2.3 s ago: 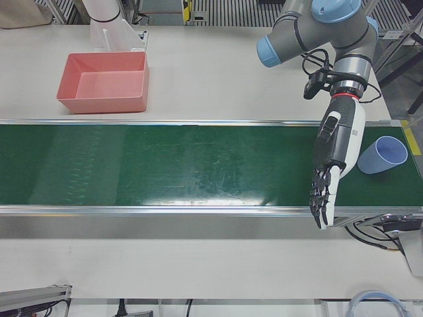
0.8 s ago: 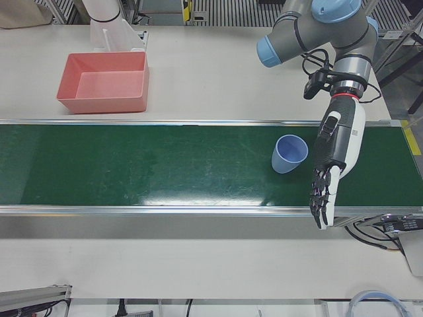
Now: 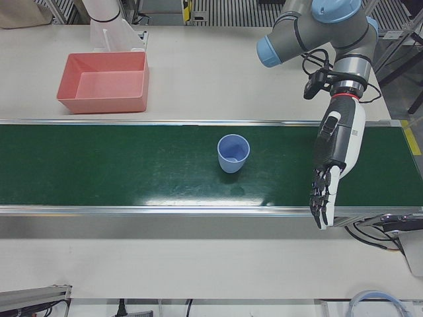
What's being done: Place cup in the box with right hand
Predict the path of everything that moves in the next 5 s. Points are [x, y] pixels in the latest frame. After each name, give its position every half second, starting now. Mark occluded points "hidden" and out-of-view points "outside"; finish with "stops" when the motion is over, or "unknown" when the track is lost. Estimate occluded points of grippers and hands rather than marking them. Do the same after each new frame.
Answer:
blue plastic cup: [233, 153] [199, 153] [166, 153] [132, 153] [99, 153] [67, 152] [36, 152] hidden hidden hidden hidden

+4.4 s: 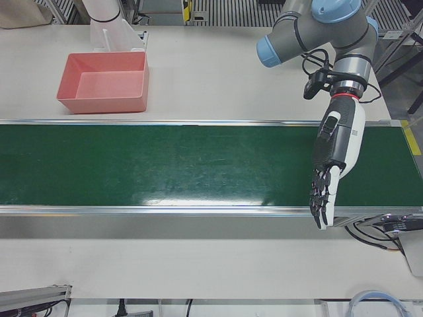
blue plastic cup: hidden hidden hidden hidden hidden hidden hidden hidden hidden [57, 53] [75, 70]

